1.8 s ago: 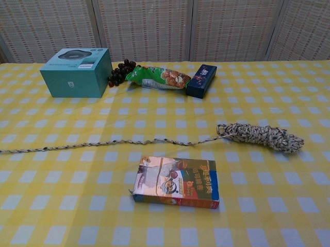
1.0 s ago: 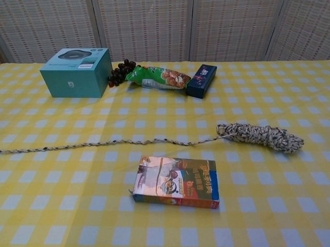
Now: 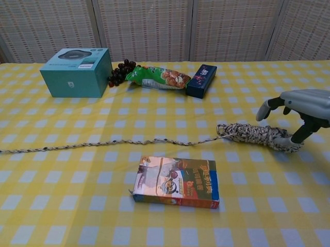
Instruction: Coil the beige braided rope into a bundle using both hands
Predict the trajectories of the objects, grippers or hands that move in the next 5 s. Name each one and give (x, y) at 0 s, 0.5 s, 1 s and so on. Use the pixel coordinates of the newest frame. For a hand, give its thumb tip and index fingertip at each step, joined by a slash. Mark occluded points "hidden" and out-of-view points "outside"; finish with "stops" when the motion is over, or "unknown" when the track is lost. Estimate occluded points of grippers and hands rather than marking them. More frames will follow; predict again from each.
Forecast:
beige braided rope: (242, 135) (241, 135) (239, 137) (235, 116) (232, 101) (230, 98) (228, 97) (229, 100) (231, 102) (229, 99) (208, 89)
left robot hand: outside outside outside outside (7, 118)/(11, 106) (22, 136)/(31, 126) (35, 151)/(42, 142) (39, 152)/(43, 147) (41, 150)/(42, 147) (38, 140)/(39, 137) (35, 104)/(35, 101)
right robot hand: (274, 140)/(258, 120) (263, 147)/(250, 128) (259, 144)/(251, 130) (255, 121)/(246, 107) (251, 106)/(243, 91) (248, 102)/(240, 88) (247, 102)/(239, 87) (247, 105)/(239, 90) (249, 107)/(241, 93) (247, 104)/(240, 90) (229, 94)/(222, 79)

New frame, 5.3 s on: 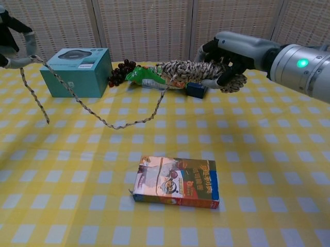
beige braided rope: (178, 76) (140, 58) (109, 62) (95, 61) (97, 46) (113, 24) (134, 9) (144, 5) (145, 8) (130, 18) (109, 32)
left robot hand: (33, 60)/(32, 56) (63, 1)/(62, 0) outside outside (64, 8)/(64, 3) (48, 27)/(47, 22) (22, 47)/(20, 43) (10, 48)/(9, 44) (9, 41)/(8, 37) outside outside
right robot hand: (202, 82)/(196, 64) (160, 65)/(157, 48) (120, 69)/(116, 50) (103, 69)/(101, 47) (108, 57)/(105, 32) (120, 25)/(120, 9) (138, 3)/(140, 0) (152, 0)/(153, 0) (156, 4)/(154, 0) (136, 23)/(136, 3) (118, 43)/(120, 21)

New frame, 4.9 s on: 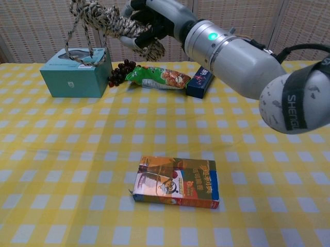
beige braided rope: (111, 28) (98, 47) (88, 55) (80, 48) (102, 27) (120, 12) (136, 5) (144, 7) (139, 10) (130, 14) (112, 29)
left robot hand: outside outside outside outside (69, 27)/(67, 23) (52, 40)/(50, 36) (32, 47)/(30, 43) (28, 21)/(25, 16) outside outside outside
right robot hand: (121, 39)/(123, 16) (108, 59)/(107, 37) (98, 70)/(96, 46) (92, 64)/(93, 39) (101, 28)/(102, 11) (117, 5)/(118, 0) (135, 0)/(136, 0) (140, 3)/(141, 0) (137, 15)/(137, 0) (132, 21)/(134, 4) (120, 39)/(124, 21)

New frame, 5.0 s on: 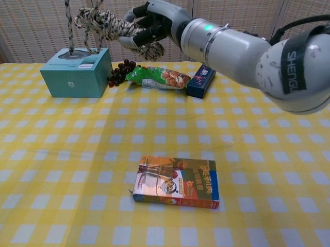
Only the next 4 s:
beige braided rope: (112, 29) (96, 46) (92, 61) (79, 52) (79, 33) (101, 16) (125, 12) (136, 11) (165, 12)
left robot hand: outside outside outside outside (59, 3)/(58, 0) (73, 18)/(73, 13) (61, 28)/(61, 24) (41, 43)/(42, 39) (3, 51)/(8, 44)
right robot hand: (120, 39)/(124, 21) (105, 57)/(107, 37) (102, 71)/(102, 51) (93, 65)/(91, 41) (89, 45)/(90, 20) (97, 20)/(100, 0) (111, 6)/(114, 0) (130, 17)/(133, 0) (168, 22)/(169, 0)

